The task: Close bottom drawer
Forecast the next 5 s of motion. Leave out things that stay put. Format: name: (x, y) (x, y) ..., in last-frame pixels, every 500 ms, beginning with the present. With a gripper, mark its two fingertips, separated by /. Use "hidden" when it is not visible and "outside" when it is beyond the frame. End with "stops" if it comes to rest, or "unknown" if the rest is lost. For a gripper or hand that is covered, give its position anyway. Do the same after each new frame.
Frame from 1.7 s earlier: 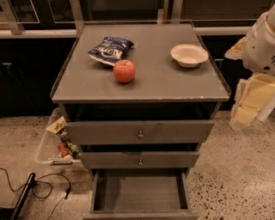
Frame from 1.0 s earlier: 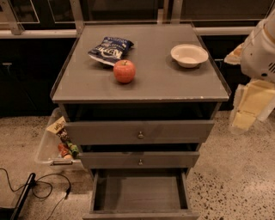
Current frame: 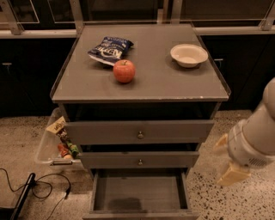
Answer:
robot gripper with yellow fingers: (214, 150)/(218, 183) (214, 160)/(217, 174) (207, 181)/(209, 188) (196, 200)/(198, 206) (186, 202)/(187, 208) (183, 206)/(184, 211) (173, 218)/(175, 218) (168, 218)/(170, 218) (169, 213)/(170, 216) (170, 210)/(171, 213) (168, 214)/(169, 216)

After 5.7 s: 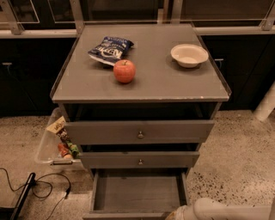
gray wooden drawer: (140, 195) (140, 195) (140, 195) (140, 195) (140, 195) (140, 193) (140, 189) (140, 185) (140, 183) (140, 181) (140, 180)
robot gripper with yellow fingers: (165, 218)/(167, 218) (166, 218)/(167, 218) (165, 218)/(167, 218) (164, 218)/(166, 218) (164, 218)/(166, 218) (165, 216)/(166, 218) (165, 210)/(165, 217) (163, 206)/(163, 211) (162, 203)/(162, 207) (161, 199)/(162, 203) (160, 197)/(160, 202)

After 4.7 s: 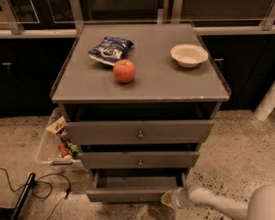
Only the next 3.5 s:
gray wooden drawer: (140, 180) (140, 179) (140, 177) (140, 172) (140, 168) stops
robot gripper with yellow fingers: (161, 198)/(162, 202) (160, 196)/(160, 203) (157, 193)/(156, 199) (152, 189)/(151, 193) (147, 184)/(147, 187) (145, 183)/(147, 199) (144, 181)/(146, 211) (146, 178)/(148, 214)

